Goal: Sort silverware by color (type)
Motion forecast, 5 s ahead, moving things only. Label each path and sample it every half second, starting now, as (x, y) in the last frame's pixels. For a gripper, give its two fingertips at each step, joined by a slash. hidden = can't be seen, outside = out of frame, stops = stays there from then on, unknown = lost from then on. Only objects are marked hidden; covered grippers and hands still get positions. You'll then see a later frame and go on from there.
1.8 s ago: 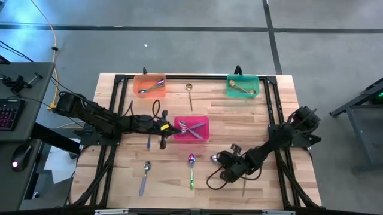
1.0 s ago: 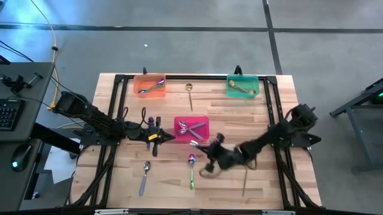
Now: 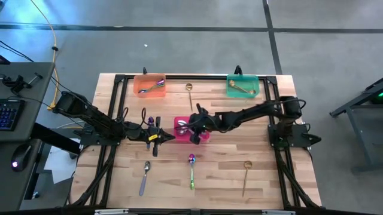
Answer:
iridescent spoon: (150, 133) (150, 133) (150, 133) (150, 133) (150, 133) (150, 133) (150, 133) (148, 133) (150, 133) (148, 130) (151, 111)
robot's left gripper: (175, 138)/(175, 138) (175, 138)/(175, 138) (175, 138)/(175, 138) (175, 134)/(175, 135) (173, 128)/(174, 131) (163, 125)/(166, 128) (149, 124)/(153, 127) (146, 128)/(151, 132) (149, 130)/(151, 131) (151, 126)/(152, 126) (156, 115)/(156, 115)
robot's right gripper: (187, 126)/(187, 126) (187, 126)/(188, 124) (192, 125)/(192, 125) (210, 118)/(210, 118) (213, 106)/(213, 106) (218, 89)/(218, 89) (219, 83)/(219, 83) (219, 83)/(219, 83) (219, 84)/(219, 84) (217, 87)/(217, 87) (217, 87)/(217, 87)

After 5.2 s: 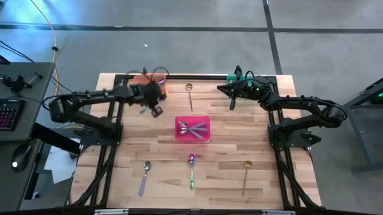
iridescent spoon: (153, 103) (151, 90) (150, 87) stops
robot's left gripper: (157, 103)/(157, 103) (149, 80)/(149, 80) (150, 81)/(150, 81) (149, 80)/(151, 81) (158, 78)/(158, 78) (174, 92)/(174, 92) (172, 98)/(172, 98) (167, 99)/(167, 99) stops
robot's right gripper: (217, 87)/(217, 87) (217, 87)/(217, 87) (217, 87)/(217, 87) (217, 88)/(217, 88) (217, 88)/(217, 88) (216, 89)/(216, 89) (206, 91)/(206, 91) (189, 94)/(189, 94) (186, 96)/(188, 95) (189, 99)/(194, 97) (193, 103)/(197, 100)

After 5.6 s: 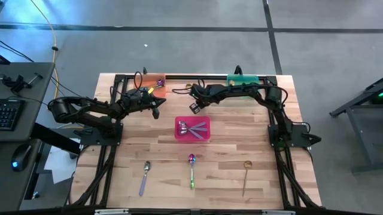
gold spoon: (194, 96) hidden hidden hidden (233, 101) (232, 102) (229, 104) hidden hidden (242, 86) (242, 87)
robot's right gripper: (202, 106)/(203, 105) (216, 107)/(216, 107) (228, 96)/(228, 96) (229, 112)/(229, 111) (227, 103)/(231, 100) (228, 106)/(230, 104) (229, 110)/(230, 110) (230, 106)/(230, 106) (243, 87)/(243, 87) (244, 87)/(244, 87) (242, 85)/(244, 83)

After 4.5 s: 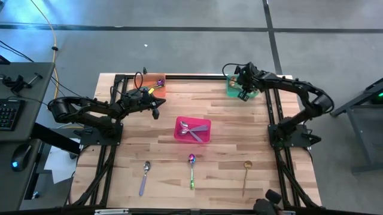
silver spoon with grey handle: (145, 178) (145, 178) (145, 178) (145, 178) (145, 178) (145, 178) (144, 179) (142, 182) (164, 160) (185, 137) (191, 133)
robot's left gripper: (166, 100)/(166, 100) (166, 100)/(166, 100) (169, 107)/(169, 107) (172, 125)/(172, 125) (158, 147)/(157, 150) (147, 157)/(146, 162) (149, 160)/(148, 166) (146, 167)/(145, 168) (157, 161)/(157, 161) (177, 129)/(177, 130) (183, 119)/(183, 119)
robot's right gripper: (244, 87)/(244, 87) (242, 85)/(244, 83) (230, 85)/(230, 85) (221, 98)/(222, 97) (219, 104)/(219, 103) (218, 105)/(218, 105) (217, 109)/(217, 108) stops

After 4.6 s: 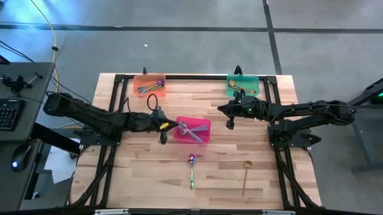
iridescent spoon: (192, 171) (192, 171) (192, 171) (192, 171) (192, 171) (192, 171) (193, 171) (194, 168) (194, 167) (191, 167) (174, 147)
robot's left gripper: (178, 125)/(178, 125) (183, 119)/(183, 119) (182, 117)/(183, 119) (180, 136)/(180, 136) (190, 152)/(190, 152) (189, 160)/(189, 161) (193, 165)/(190, 168) (195, 161)/(192, 164) (196, 157)/(193, 160) (191, 159)/(190, 159) (179, 148)/(178, 148)
robot's right gripper: (217, 109)/(217, 108) (217, 109)/(217, 108) (218, 109)/(218, 109) (218, 114)/(218, 114) (222, 125)/(222, 125) (226, 133)/(226, 133) stops

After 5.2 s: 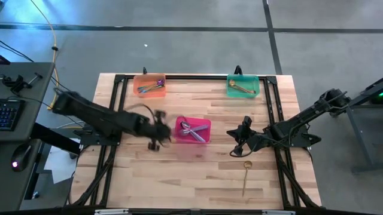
iridescent spoon: (164, 133) hidden hidden (150, 84) stops
robot's left gripper: (169, 133)/(169, 133) (144, 83)/(144, 83) (141, 79)/(141, 79) (143, 81)/(145, 82) (151, 78)/(152, 80) (163, 95)/(163, 96) (166, 102)/(166, 103) (165, 103)/(166, 103) (167, 106)/(167, 106) stops
robot's right gripper: (227, 133)/(227, 133) (225, 133)/(225, 133) (224, 132)/(224, 132) (224, 132)/(224, 132) (227, 132)/(227, 131) (231, 145)/(232, 142) (239, 155)/(241, 152) (244, 175)/(249, 172) (243, 171)/(245, 170) (241, 146)/(241, 146) (239, 98)/(239, 98)

